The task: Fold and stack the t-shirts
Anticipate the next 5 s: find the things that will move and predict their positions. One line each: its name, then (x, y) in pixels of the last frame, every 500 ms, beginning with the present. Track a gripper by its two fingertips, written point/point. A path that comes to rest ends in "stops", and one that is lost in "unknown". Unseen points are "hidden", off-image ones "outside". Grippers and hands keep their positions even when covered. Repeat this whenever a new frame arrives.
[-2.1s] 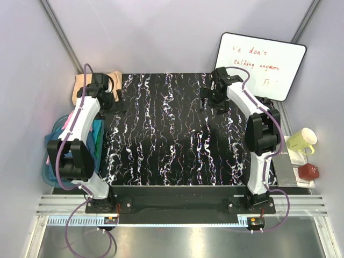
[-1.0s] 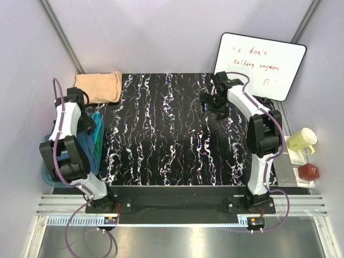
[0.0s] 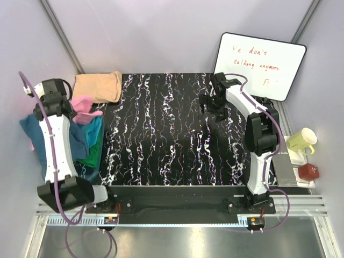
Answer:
dark blue t-shirt: (55, 140) (67, 146) (67, 146) (67, 146) (85, 122) (168, 95) (208, 110) (189, 138) stops
pink t-shirt: (70, 119) (76, 127) (73, 129) (73, 129) (67, 134) (71, 134) stops
robot's left gripper: (56, 127)/(67, 119) (69, 142)/(84, 133) (62, 135)/(79, 124) (70, 129)/(70, 129) (70, 85)/(71, 84) (174, 59)/(174, 59) (182, 75)/(182, 75) (134, 134)/(147, 125) (154, 124)/(169, 121) (165, 139)/(179, 141) (179, 145)/(192, 152)
robot's right gripper: (199, 120)/(215, 122) (199, 119)/(215, 122) (197, 121)/(213, 124) (197, 121)/(212, 124) (201, 97)/(218, 99) (229, 87)/(245, 92) (230, 87)/(247, 92) (227, 88)/(244, 93) (217, 114)/(231, 119) (214, 120)/(217, 121) (213, 114)/(213, 114)

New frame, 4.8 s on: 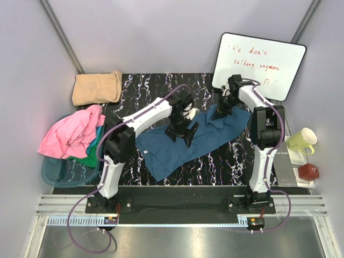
dark blue t-shirt: (188, 139) (188, 139) (188, 139) (188, 139) (188, 139) (188, 139) (187, 138) (175, 137) stops
robot's left gripper: (176, 142)/(189, 147) (183, 150)/(194, 158) (188, 146)/(188, 146) (182, 138)/(191, 145) (191, 144)/(199, 151) (192, 149)/(192, 149) (172, 127)/(172, 127) (142, 112)/(142, 112) stops
robot's right gripper: (213, 119)/(213, 119) (214, 107)/(214, 107) (220, 106)/(220, 106) (220, 107)/(222, 107) (222, 108)/(225, 110) (221, 108)/(227, 110) (220, 108)/(226, 110) (215, 117)/(224, 121) (206, 110)/(217, 115) (202, 115)/(215, 117) (205, 123)/(217, 119)

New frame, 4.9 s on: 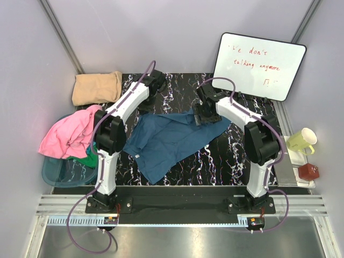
robot's left gripper: (142, 114)/(142, 114) (143, 115)/(143, 115) (141, 115)/(141, 115) (141, 116)/(141, 116) (141, 120)/(141, 120) stops
robot's right gripper: (200, 125)/(213, 122) (211, 118)/(212, 117) (208, 113)/(214, 111) (201, 125)/(215, 120) (195, 121)/(208, 117) (198, 114)/(210, 111) (199, 112)/(211, 108) (193, 113)/(208, 107) (192, 109)/(208, 103) (200, 112)/(214, 107) (213, 110)/(226, 107)

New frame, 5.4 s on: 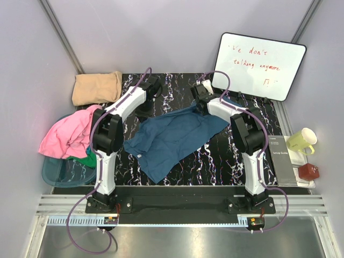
dark blue t-shirt: (176, 135) (171, 135) (165, 135) (162, 139) (163, 139) (163, 138) (163, 138) (164, 138) (167, 128) (191, 116) (244, 123)
robot's left gripper: (141, 121)/(141, 121) (132, 118)/(132, 118) (128, 112)/(128, 112) (129, 116)/(129, 116) (129, 118)/(129, 118) (130, 118)/(130, 118) (130, 118)/(130, 118) (130, 118)/(130, 118) (129, 106)/(129, 106) (117, 78)/(117, 78) (74, 79)/(74, 79)
robot's right gripper: (215, 109)/(215, 109) (214, 105)/(214, 105) (213, 87)/(213, 87) (213, 126)/(213, 126) (211, 132)/(223, 131) (216, 134)/(228, 134) (210, 136)/(221, 135) (219, 128)/(219, 128) (225, 93)/(225, 93) (243, 75)/(243, 75) (279, 92)/(279, 92)

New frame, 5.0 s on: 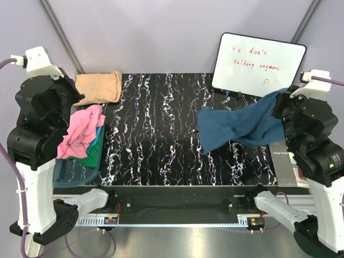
dark blue t-shirt: (247, 124) (247, 138) (246, 137) (246, 137) (246, 137) (226, 134) (204, 134) (199, 135) stops
robot's left gripper: (75, 79)/(75, 79) (173, 116)/(190, 125) (197, 137)/(209, 147) (211, 145)/(223, 154) (217, 148)/(217, 148) (187, 125)/(187, 125) (168, 126)/(168, 126) (147, 136)/(164, 139) (158, 132)/(169, 134) (157, 133)/(168, 134) (165, 133)/(167, 134)
robot's right gripper: (279, 92)/(279, 92) (256, 102)/(256, 102) (256, 101)/(256, 101) (257, 101)/(257, 101) (258, 102)/(258, 102) (256, 105)/(256, 105) (242, 118)/(242, 118) (234, 130)/(234, 130) (232, 131)/(232, 131) stops

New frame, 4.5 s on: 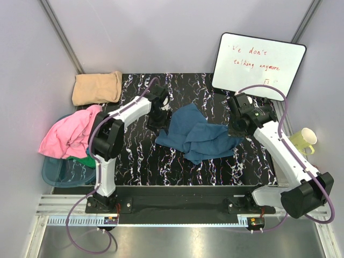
dark blue t-shirt: (199, 136) (199, 136) (199, 136) (199, 136) (199, 136) (196, 131) (193, 124) (186, 120) (174, 122) (175, 130) (182, 137)
robot's left gripper: (157, 132)/(168, 134) (165, 133)/(168, 133) (167, 132)/(167, 132) (160, 130)/(171, 131) (164, 131)/(164, 131) (156, 121)/(156, 121) (136, 94)/(136, 94) (105, 82)/(105, 82) (88, 63)/(88, 63) (131, 59)/(131, 59) (136, 81)/(136, 81)
robot's right gripper: (233, 135)/(233, 135) (232, 132)/(232, 132) (232, 131)/(232, 131) (231, 128)/(231, 128) (231, 128)/(231, 128) (232, 124)/(232, 124) (234, 105)/(234, 105) (254, 91)/(254, 91) (264, 93)/(264, 93) (237, 85)/(237, 85) (229, 97)/(229, 97)

